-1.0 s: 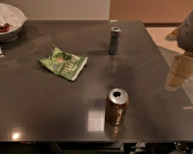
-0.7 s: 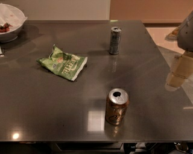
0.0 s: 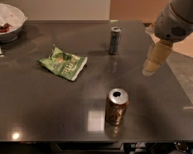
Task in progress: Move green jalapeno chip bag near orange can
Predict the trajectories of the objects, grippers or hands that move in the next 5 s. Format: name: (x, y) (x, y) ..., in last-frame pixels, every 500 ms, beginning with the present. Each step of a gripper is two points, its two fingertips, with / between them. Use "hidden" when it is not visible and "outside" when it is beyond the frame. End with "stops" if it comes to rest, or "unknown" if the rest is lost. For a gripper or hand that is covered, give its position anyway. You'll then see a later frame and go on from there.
green jalapeno chip bag: (63, 64) (63, 64) (63, 64) (63, 64) (63, 64) (63, 64) (63, 64) (64, 63) (66, 62) (75, 63) (84, 65)
robot gripper: (147, 74)/(146, 31) (124, 64)/(127, 26) (106, 63)/(110, 31) (92, 66)/(97, 38) (84, 69)/(89, 44) (76, 73)/(81, 50) (74, 72)/(77, 57) (74, 69)/(76, 62) (78, 65)/(79, 60) (87, 65)/(87, 60) (97, 66)/(97, 61)

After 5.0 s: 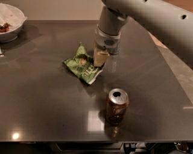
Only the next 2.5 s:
green jalapeno chip bag: (84, 65) (91, 69) (97, 72) (101, 76) (102, 78) (103, 79)
robot gripper: (97, 66)/(97, 61) (106, 69)/(105, 64) (113, 72)/(111, 66) (117, 76)/(115, 70) (119, 78)/(116, 71) (119, 79)/(116, 72)

